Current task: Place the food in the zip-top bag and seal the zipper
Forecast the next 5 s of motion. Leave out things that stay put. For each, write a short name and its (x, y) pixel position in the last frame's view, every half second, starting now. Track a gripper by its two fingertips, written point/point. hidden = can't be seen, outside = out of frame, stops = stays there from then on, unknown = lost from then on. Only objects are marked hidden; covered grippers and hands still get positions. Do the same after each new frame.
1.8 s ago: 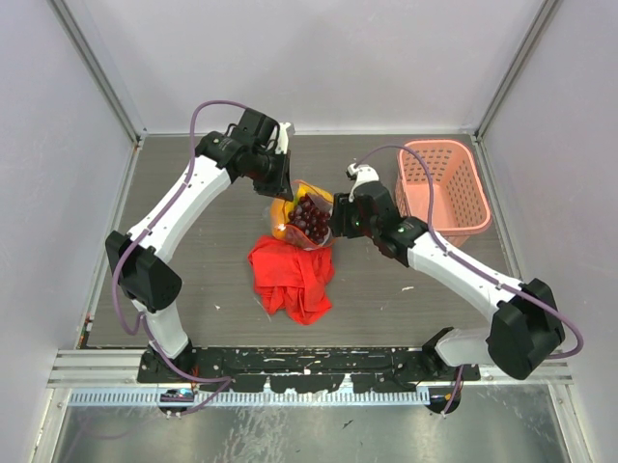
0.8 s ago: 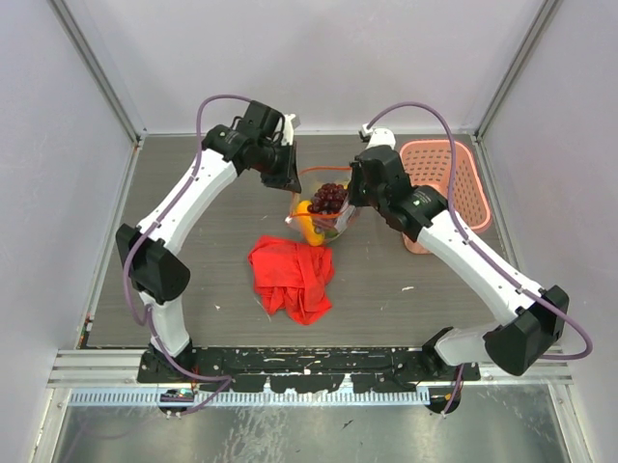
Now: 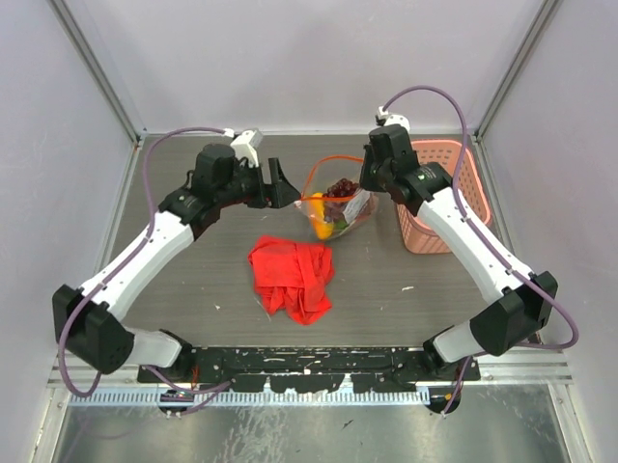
robot's left gripper: (276, 194)/(300, 195) (286, 200)/(305, 207) (299, 208)/(310, 216) (308, 202)/(309, 203) (308, 202)/(309, 203) (313, 203)/(319, 212) (319, 197)/(322, 202) (319, 198)/(319, 198) stops
robot's right gripper: (364, 177)/(364, 177) (360, 178)/(360, 178) (357, 178)/(357, 178) (370, 178)/(370, 178) (384, 184)/(384, 184) (379, 185)/(379, 185) (377, 184)/(377, 184) (387, 181)/(388, 181) (373, 173)/(391, 173) (334, 185)/(345, 164) (309, 198)/(312, 178)

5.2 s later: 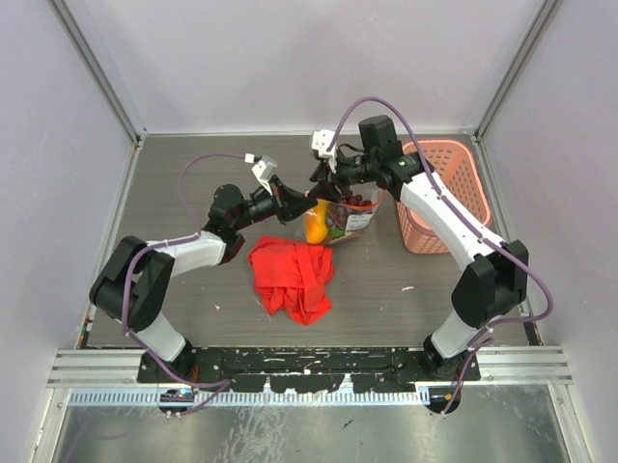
robot's left gripper: (316, 199)/(316, 200) (315, 199)/(315, 199) (313, 198)/(313, 198) (310, 196)/(312, 199) (319, 191)/(322, 199) (322, 201)/(323, 202) (315, 195)/(316, 196) (314, 192)/(316, 197) (324, 189)/(325, 192) (320, 189)/(320, 190) (305, 180)/(305, 180)
robot's right gripper: (307, 195)/(309, 181) (306, 196)/(306, 192) (314, 194)/(314, 190) (323, 193)/(323, 189) (322, 194)/(322, 191) (322, 194)/(322, 191) (337, 189)/(337, 185) (337, 190)/(337, 186) (329, 194)/(329, 191) (336, 190)/(337, 187) (347, 189)/(348, 186)

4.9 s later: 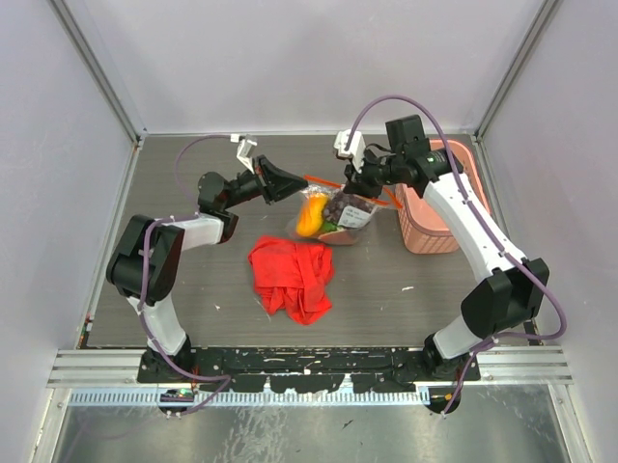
clear zip-top bag of toy fruit: (338, 211) (347, 215) (345, 219) (342, 222) (340, 222) (332, 217) (320, 210) stops
robot's left gripper: (306, 180)/(306, 181) (300, 176)/(304, 187) (313, 174)/(317, 193) (323, 195)/(324, 212) (322, 201)/(322, 202) (298, 187)/(299, 188) (296, 186)/(296, 187) (299, 189)/(300, 190) (299, 190)/(299, 191) (295, 188)/(296, 189) (286, 185)/(286, 186)
robot's right gripper: (345, 189)/(346, 186) (347, 193)/(348, 190) (341, 197)/(341, 194) (336, 201)/(336, 197) (338, 199)/(339, 196) (368, 184)/(368, 184) (345, 188)/(348, 179) (316, 189)/(318, 176) (317, 191)/(317, 189) (329, 190)/(330, 187) (357, 187)/(358, 184)

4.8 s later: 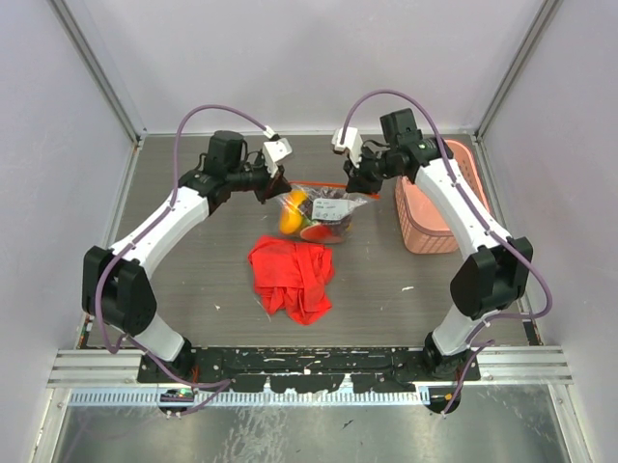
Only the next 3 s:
clear zip-top bag of toy fruit: (321, 211) (320, 208) (324, 180) (327, 190) (330, 208) stops
robot's left gripper: (289, 187)/(290, 187) (282, 183)/(283, 184) (290, 155)/(291, 156) (295, 199)/(296, 200) (281, 190)/(295, 202) (221, 193)/(255, 207) (171, 219)/(210, 226)
robot's right gripper: (349, 188)/(349, 186) (367, 184)/(368, 182) (374, 154)/(375, 152) (370, 198)/(371, 196) (366, 201)/(380, 189) (394, 198)/(431, 192) (430, 218)/(471, 222)

